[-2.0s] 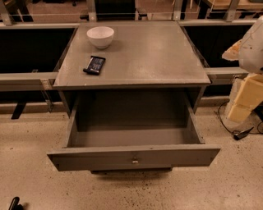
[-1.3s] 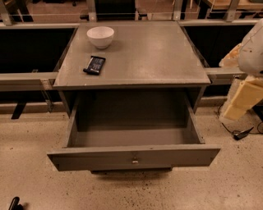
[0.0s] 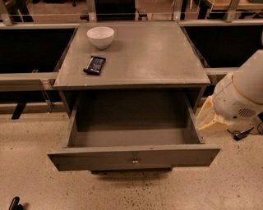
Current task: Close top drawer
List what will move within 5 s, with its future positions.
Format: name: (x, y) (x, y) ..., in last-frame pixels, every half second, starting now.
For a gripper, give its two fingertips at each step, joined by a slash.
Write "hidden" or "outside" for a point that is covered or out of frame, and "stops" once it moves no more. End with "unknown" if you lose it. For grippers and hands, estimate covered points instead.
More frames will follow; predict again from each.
gray drawer with knob: (134, 129) (134, 129) (134, 129) (134, 129) (134, 129) (134, 129) (134, 129) (134, 129) (134, 129) (133, 122) (133, 120)
robot gripper with yellow fingers: (197, 125)/(198, 130) (185, 135)/(186, 139) (174, 146)/(176, 150) (169, 154)/(171, 158) (164, 162)/(166, 166) (163, 163)/(165, 167) (163, 165)/(164, 169) (163, 165)/(164, 169) (163, 165)/(164, 169) (162, 146)/(173, 187) (160, 145)/(172, 187)

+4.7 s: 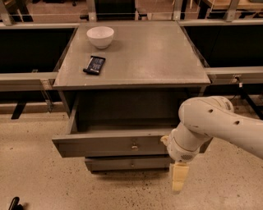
gray drawer with knob: (133, 120) (133, 120) (133, 120) (133, 120) (133, 120) (133, 120) (133, 120) (133, 120) (133, 120) (133, 113) (132, 111)
robot gripper with yellow fingers: (161, 139)/(176, 193) (160, 148)/(170, 184) (159, 158)/(163, 174) (156, 163)/(157, 168) (153, 160)/(155, 164) (153, 155)/(154, 158) (153, 153)/(155, 156) (153, 152)/(155, 156) (154, 152)/(155, 156) (153, 134)/(161, 172) (151, 129)/(160, 173)

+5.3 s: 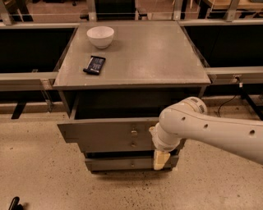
gray drawer with knob: (132, 111) (132, 111) (132, 111) (132, 111) (132, 111) (132, 108) (132, 102) stops
robot gripper with yellow fingers: (150, 130)/(157, 169) (149, 135)/(152, 151) (150, 137)/(152, 140) (151, 136)/(152, 139) (151, 135)/(152, 139) (151, 130)/(154, 144) (150, 113)/(159, 159) (150, 116)/(157, 155) (148, 124)/(153, 146) (150, 127)/(152, 135) (152, 128)/(153, 131)

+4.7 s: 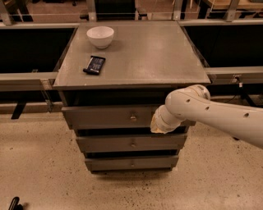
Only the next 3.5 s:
robot gripper with yellow fingers: (151, 128)/(152, 132) (152, 127)/(153, 131) (152, 127)/(153, 130) (151, 122)/(155, 138) (151, 120)/(157, 143) (151, 118)/(159, 148) (151, 112)/(160, 152) (151, 105)/(160, 154)

